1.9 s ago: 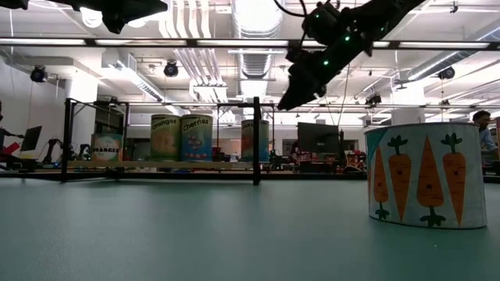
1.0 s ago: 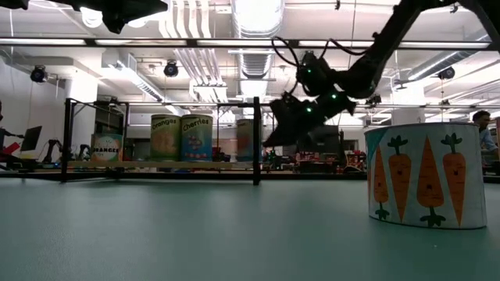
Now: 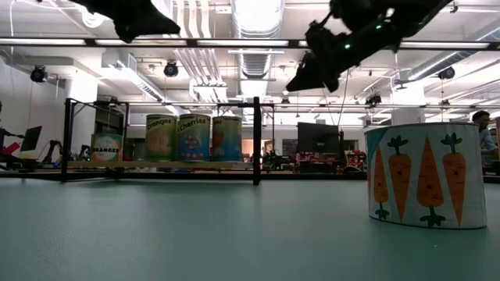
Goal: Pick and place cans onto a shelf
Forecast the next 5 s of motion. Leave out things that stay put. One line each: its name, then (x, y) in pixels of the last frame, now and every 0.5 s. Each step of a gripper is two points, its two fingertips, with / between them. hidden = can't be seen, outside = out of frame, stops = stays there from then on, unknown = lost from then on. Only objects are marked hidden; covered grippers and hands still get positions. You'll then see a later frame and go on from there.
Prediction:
blue and orange can: (227, 139) (227, 139) (225, 139) (217, 140) (209, 141) (207, 141) stops
robot's left gripper: (180, 32)/(180, 32) (221, 83)/(221, 83) (230, 119)/(230, 119) (221, 122)/(221, 122) (210, 124)/(210, 124) (206, 124)/(206, 124) (200, 107)/(200, 107) (147, 94)/(147, 94) (140, 114)/(140, 114) (143, 120)/(143, 120) (145, 119)/(145, 119)
robot's right gripper: (282, 86)/(282, 86) (301, 74)/(301, 74) (305, 83)/(305, 83) stops

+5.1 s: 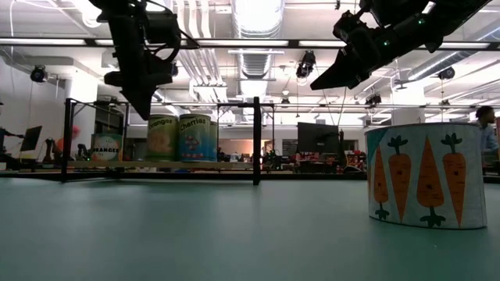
robot's left gripper: (146, 119)/(146, 119) (148, 115)/(148, 115) (192, 67)/(192, 67) (200, 111)/(200, 111) (196, 117)/(196, 117) (198, 118)/(198, 118) (194, 122)/(194, 122) (193, 122)/(193, 122) (220, 53)/(220, 53) outside outside
robot's right gripper: (306, 83)/(306, 83) (306, 83)/(306, 83) (306, 83)/(306, 83) (306, 83)/(306, 83) (306, 84)/(306, 84) (306, 84)/(306, 84) (306, 84)/(306, 84) (306, 84)/(306, 84) (306, 84)/(306, 84) (308, 62)/(308, 62) (364, 41)/(364, 41)

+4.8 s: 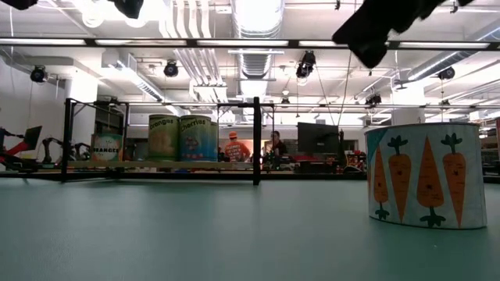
robot's right gripper: (327, 33)/(327, 33) (450, 89)/(450, 89) (469, 92)/(469, 92) outside outside outside outside outside outside outside (395, 49)/(400, 68)

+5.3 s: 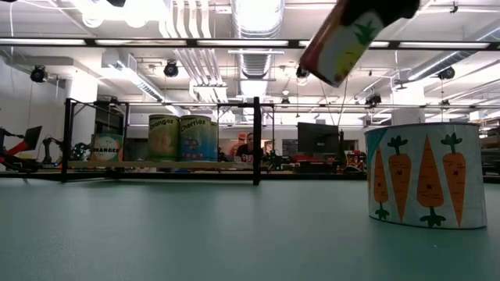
mixed fruit can with pineapple: (342, 41) (311, 45) (281, 49) (240, 36) (222, 49) (227, 79) (231, 94) (232, 111) (230, 119) (231, 132) (231, 133)
robot's right gripper: (339, 27)/(348, 50) (317, 27)/(328, 50) (272, 33)/(282, 56) (232, 17)/(241, 34) (216, 45)/(227, 50) (224, 74)/(232, 76) (228, 97)/(235, 97) (229, 108)/(235, 107) (226, 120)/(232, 117) (227, 133)/(233, 126) (229, 134)/(235, 127)

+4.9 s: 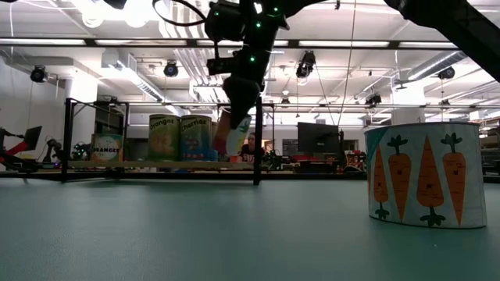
mixed fruit can with pineapple: (231, 133) (232, 134) (236, 141) (237, 141) (237, 141) (236, 141) (234, 141) stops
robot's right gripper: (229, 134)/(235, 127) (229, 134)/(235, 127) (228, 134)/(236, 127) (228, 133)/(235, 124) (220, 105)/(226, 100) (227, 124)/(227, 124) (224, 136)/(224, 136) (222, 130)/(222, 130) (223, 87)/(223, 87) (241, 37)/(241, 37) outside

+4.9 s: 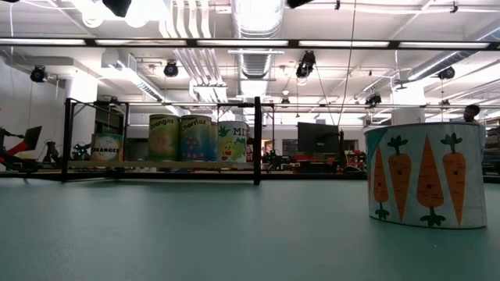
robot's left gripper: outside outside outside (293, 53)/(293, 53) (313, 64)/(319, 57) (314, 69)/(343, 40) (395, 101)/(442, 66) (379, 135)/(411, 116) (391, 136)/(434, 119) (400, 114)/(467, 89) (413, 126)/(497, 111)
robot's right gripper: (279, 5)/(279, 5) outside outside outside outside outside outside outside outside stops

